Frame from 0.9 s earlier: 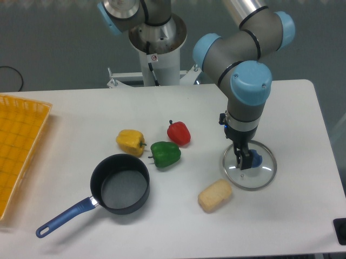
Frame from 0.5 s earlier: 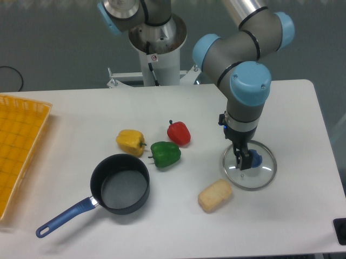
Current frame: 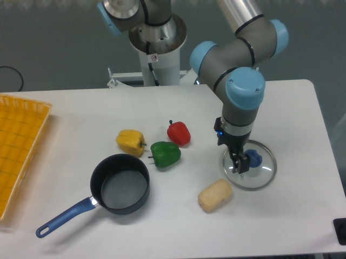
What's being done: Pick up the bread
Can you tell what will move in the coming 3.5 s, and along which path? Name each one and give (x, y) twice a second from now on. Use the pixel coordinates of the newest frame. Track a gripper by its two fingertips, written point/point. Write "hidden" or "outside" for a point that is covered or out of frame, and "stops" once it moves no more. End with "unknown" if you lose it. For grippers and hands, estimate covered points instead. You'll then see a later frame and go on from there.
bread loaf: (215, 195) (215, 195) (215, 195) (215, 195) (215, 195) (215, 196) (218, 185) (224, 168)
gripper: (237, 169)/(223, 143) (233, 179)/(215, 156) (235, 197)/(216, 174) (232, 199)/(213, 176) (231, 202)/(214, 181) (225, 198)/(217, 187) (228, 191)/(221, 183) (234, 168)/(228, 159)

